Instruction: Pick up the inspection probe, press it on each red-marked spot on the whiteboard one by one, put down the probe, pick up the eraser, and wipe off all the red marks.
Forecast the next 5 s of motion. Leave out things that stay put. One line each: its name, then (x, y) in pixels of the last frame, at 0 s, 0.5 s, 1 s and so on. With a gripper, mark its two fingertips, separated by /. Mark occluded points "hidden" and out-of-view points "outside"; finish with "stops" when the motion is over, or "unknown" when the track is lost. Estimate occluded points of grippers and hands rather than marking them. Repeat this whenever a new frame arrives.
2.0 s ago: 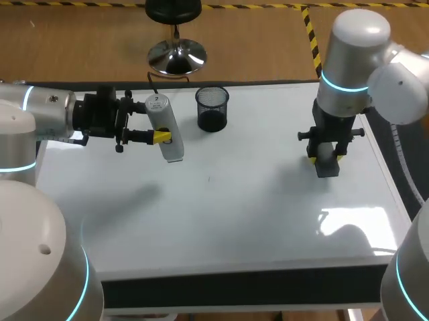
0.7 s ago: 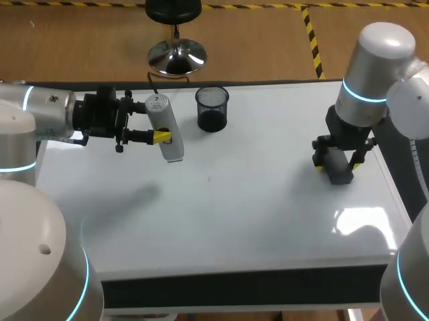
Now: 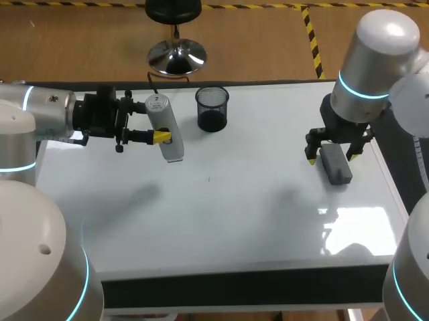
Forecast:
grey inspection probe: (165, 128) (165, 128) (165, 128) (165, 128) (165, 128) (165, 128) (164, 126) (158, 110) (157, 92) (163, 77) (174, 67)
robot's left gripper: (172, 114)/(171, 132) (172, 114)/(171, 132) (172, 114)/(171, 132) (172, 114)/(171, 132) (172, 114)/(171, 132) (172, 114)/(171, 132) (172, 113)/(171, 130) (166, 96)/(164, 113) (164, 79)/(161, 94) (171, 63)/(168, 78) (182, 54)/(178, 68)
robot's right gripper: (312, 163)/(345, 160) (294, 166)/(327, 159) (270, 167)/(302, 157) (250, 170)/(280, 157) (239, 166)/(267, 152) stops

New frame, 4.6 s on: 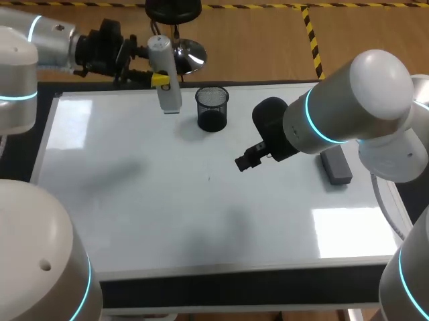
grey inspection probe: (165, 74) (177, 65) (188, 56) (201, 51) (211, 56) (212, 64) (211, 71) (211, 78) (212, 83) (210, 89) (210, 91)
robot's left gripper: (174, 61)/(170, 76) (185, 53)/(181, 66) (197, 44)/(193, 57) (210, 40)/(205, 52) (220, 45)/(214, 57) (220, 53)/(215, 63) (218, 59)/(212, 69) (219, 68)/(214, 78) (220, 72)/(215, 83) (218, 78)/(214, 89) (217, 81)/(213, 92)

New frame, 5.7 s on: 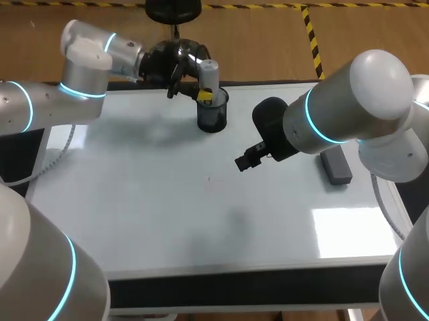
robot's left gripper: (217, 82)/(213, 94) (218, 78)/(212, 97) (215, 76)/(209, 95) (211, 74)/(205, 92) (205, 75)/(200, 93) (204, 76)/(198, 94) (202, 76)/(196, 94) (197, 76)/(190, 94) (192, 76)/(186, 95) (191, 76)/(184, 95) (186, 74)/(179, 93)

